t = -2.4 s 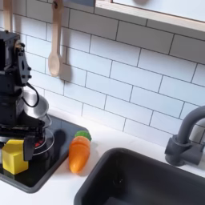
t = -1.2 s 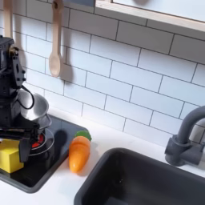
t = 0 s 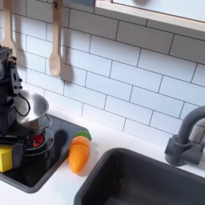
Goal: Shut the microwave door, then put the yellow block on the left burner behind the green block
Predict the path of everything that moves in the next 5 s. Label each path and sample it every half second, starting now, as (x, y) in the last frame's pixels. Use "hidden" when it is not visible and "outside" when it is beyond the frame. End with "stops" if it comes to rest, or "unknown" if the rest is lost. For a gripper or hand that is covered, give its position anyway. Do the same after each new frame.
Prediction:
yellow block: (3, 157) (4, 154) (6, 147) (10, 134) (11, 120) (4, 113) (0, 110) hidden hidden hidden hidden
gripper: (2, 155) (1, 155) (6, 146) (10, 132) (11, 115) outside outside outside outside outside outside

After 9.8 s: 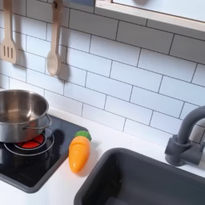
gripper: outside outside outside outside outside outside outside outside (7, 123) (16, 139) (23, 163)

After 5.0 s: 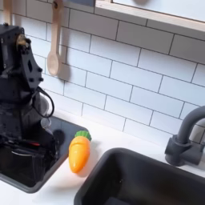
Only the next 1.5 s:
gripper: (23, 163) (21, 184) (13, 195) (14, 194)

